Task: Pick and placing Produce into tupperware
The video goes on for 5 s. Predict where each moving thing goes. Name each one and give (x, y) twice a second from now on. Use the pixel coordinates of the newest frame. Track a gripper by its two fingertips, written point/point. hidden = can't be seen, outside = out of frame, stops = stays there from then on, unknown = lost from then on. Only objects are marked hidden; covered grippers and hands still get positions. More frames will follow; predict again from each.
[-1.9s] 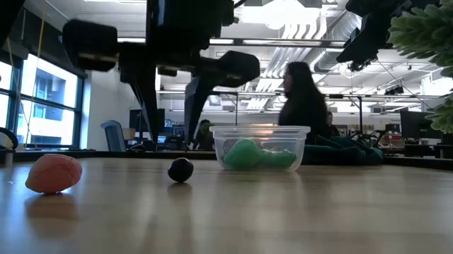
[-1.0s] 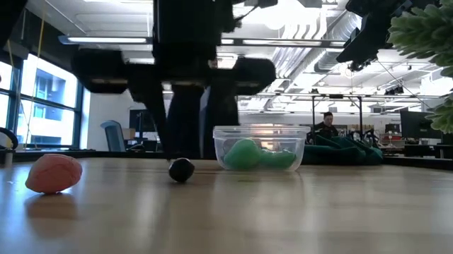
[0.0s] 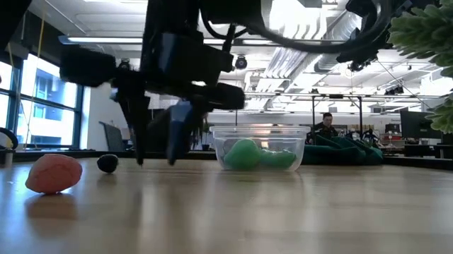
small dark round fruit: (108, 164) (105, 165) (113, 165) (109, 165) (112, 164) (112, 164) (113, 164) (114, 164) (114, 164) (114, 164) (119, 164)
robot's left gripper: (167, 164)/(140, 164) (122, 132)/(101, 131) (127, 106)/(112, 104) (108, 143)/(98, 142) (127, 141)/(116, 141) (122, 152)/(109, 151) (123, 162)/(110, 163) (121, 166)/(108, 168) (122, 173)/(109, 176) (123, 173)/(112, 175) (128, 172)/(114, 176)

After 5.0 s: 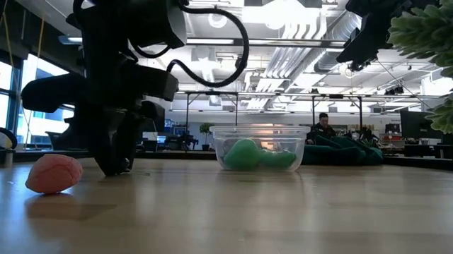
small dark round fruit: (119, 164) (144, 150) (137, 163) (133, 164) (150, 164) (214, 165) (244, 166) stops
robot's left gripper: (128, 172)/(114, 176) (155, 159)/(145, 161) (175, 122)/(169, 122) (149, 127)/(135, 128) (148, 132)/(124, 132) (139, 157)/(120, 159) (155, 159)/(137, 161) (181, 152)/(167, 154) (221, 141)/(212, 142) (238, 144)/(230, 148) (251, 144)/(243, 146)

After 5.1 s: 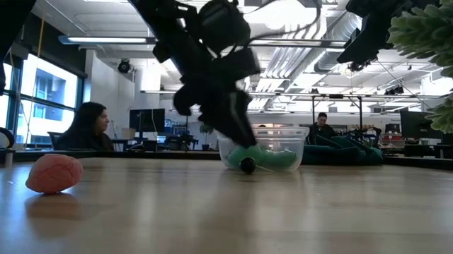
robot's left gripper: (256, 144)/(249, 146) (254, 158)/(246, 160) (254, 156)/(246, 159) (258, 140)/(249, 141) (255, 121)/(241, 121) (251, 147)/(229, 154) (255, 136)/(231, 145) (261, 131)/(240, 140) (229, 146)/(219, 152) (238, 132)/(236, 137) (222, 167)/(218, 173)

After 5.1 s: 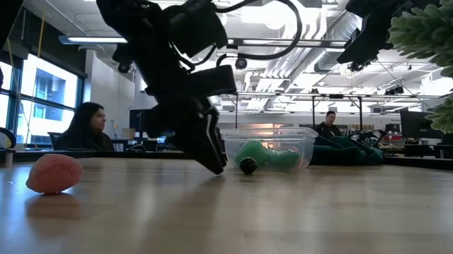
small dark round fruit: (248, 166) (248, 166) (248, 166) (248, 166) (248, 166) (248, 166) (249, 166) (251, 166) (253, 164) (257, 134) (263, 85)
robot's left gripper: (224, 167)/(220, 172) (230, 161)/(231, 166) (242, 154)/(244, 156) (247, 164)/(249, 167) (253, 163)/(256, 165) (252, 165)/(255, 168) (253, 173)/(256, 176) (257, 171)/(259, 174) (257, 171)/(259, 174) (265, 157)/(266, 159) (269, 79)/(271, 79)

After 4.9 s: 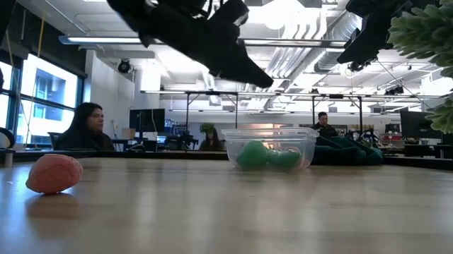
small dark round fruit: (263, 80) (261, 100) (263, 119) (265, 138) (266, 150) stops
robot's left gripper: (271, 86)/(273, 86) (267, 103)/(268, 103) (265, 110)/(265, 111) (219, 82)/(217, 81) (137, 86)/(136, 86) (93, 89)/(89, 87) (86, 114)/(60, 101) (82, 142)/(49, 133) (75, 164)/(41, 165) (70, 185)/(31, 193) (68, 186)/(29, 196)

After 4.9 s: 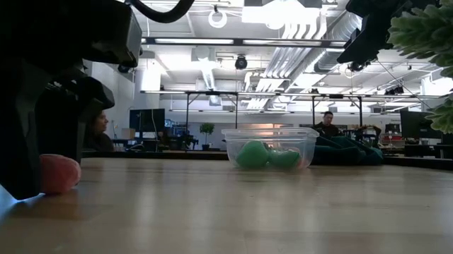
pink toy fruit: (52, 174) (53, 174) (59, 172) (103, 155) (219, 96) (276, 64) (263, 111) (258, 128) (260, 138) (262, 153) (262, 153)
robot's left gripper: (68, 186)/(29, 196) (65, 186)/(30, 196) (61, 188)/(41, 193) (107, 173)/(92, 179) (237, 101)/(239, 104) (282, 65)/(282, 64) (267, 119)/(267, 118) (260, 132)/(260, 132) (261, 135)/(260, 136) (264, 133)/(262, 132) (243, 78)/(241, 76)

